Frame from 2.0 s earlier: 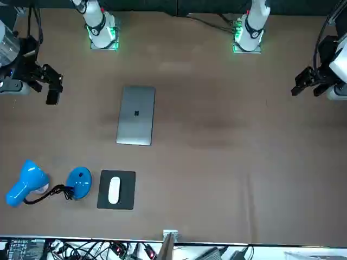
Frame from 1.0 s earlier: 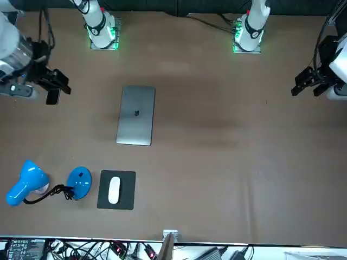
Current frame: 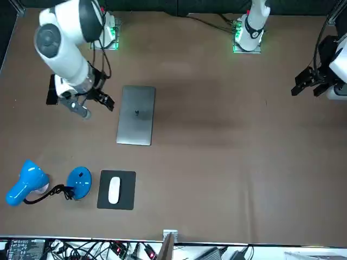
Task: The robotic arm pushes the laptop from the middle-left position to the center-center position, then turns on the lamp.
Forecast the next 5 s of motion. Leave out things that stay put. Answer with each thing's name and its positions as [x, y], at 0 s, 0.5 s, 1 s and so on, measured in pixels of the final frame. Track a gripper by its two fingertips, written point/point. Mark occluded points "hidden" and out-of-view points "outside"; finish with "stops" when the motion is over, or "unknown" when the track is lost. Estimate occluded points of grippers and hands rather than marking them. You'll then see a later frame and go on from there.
closed silver laptop: [136, 115] [136, 115] [136, 115] [136, 115] [136, 115] [136, 115] [136, 115] [136, 115] [136, 115] [131, 115] [126, 115]
left gripper: [112, 109]/[101, 103] [125, 116]/[117, 110] [138, 123]/[132, 117] [150, 130]/[148, 124] [152, 130]/[151, 125] [154, 129]/[153, 125] [155, 129]/[155, 126] [154, 131]/[153, 127] [151, 131]/[151, 127] [146, 132]/[145, 129] [138, 133]/[138, 130]

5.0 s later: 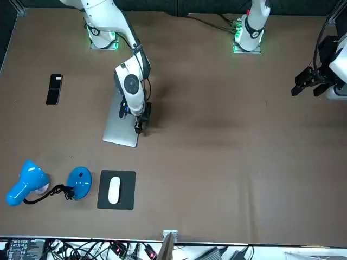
closed silver laptop: [126, 115] [121, 114] [116, 112] [110, 112] [106, 112] [104, 112] [101, 112] stops
left gripper: [138, 133]/[138, 130] [133, 132]/[133, 129] [128, 131]/[128, 128] [123, 131]/[122, 128] [119, 130]/[119, 127] [117, 129]/[116, 126] [115, 128]/[114, 125] [115, 130]/[114, 127] [117, 135]/[115, 132] [116, 141]/[113, 138] [111, 150]/[109, 147]

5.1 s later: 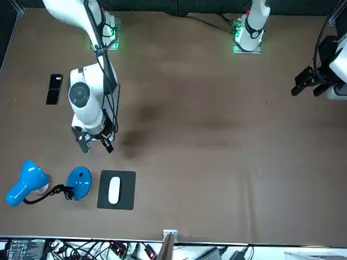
left gripper: [111, 152]/[108, 149] [106, 159]/[104, 156] [102, 165]/[100, 162] [96, 171]/[94, 168] [92, 175]/[90, 173] [88, 178]/[86, 176] stops

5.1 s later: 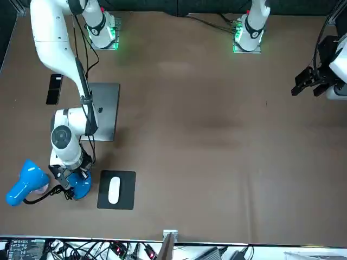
left gripper: [86, 179]/[84, 177] [85, 180]/[82, 178] [83, 180]/[81, 179] [82, 182]/[80, 180] [82, 183]/[80, 181] [84, 184]/[82, 182] [86, 184]/[84, 183] [88, 182]/[86, 181] [90, 178]/[88, 176] [94, 170]/[90, 167] [90, 152]/[82, 148]

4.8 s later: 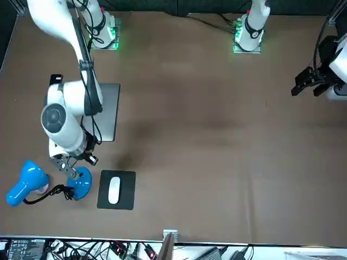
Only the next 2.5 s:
left gripper: [95, 165]/[90, 160] [85, 140]/[74, 136] [75, 118]/[58, 116] [65, 103]/[43, 102] [60, 93]/[38, 92] [58, 83]/[35, 84]

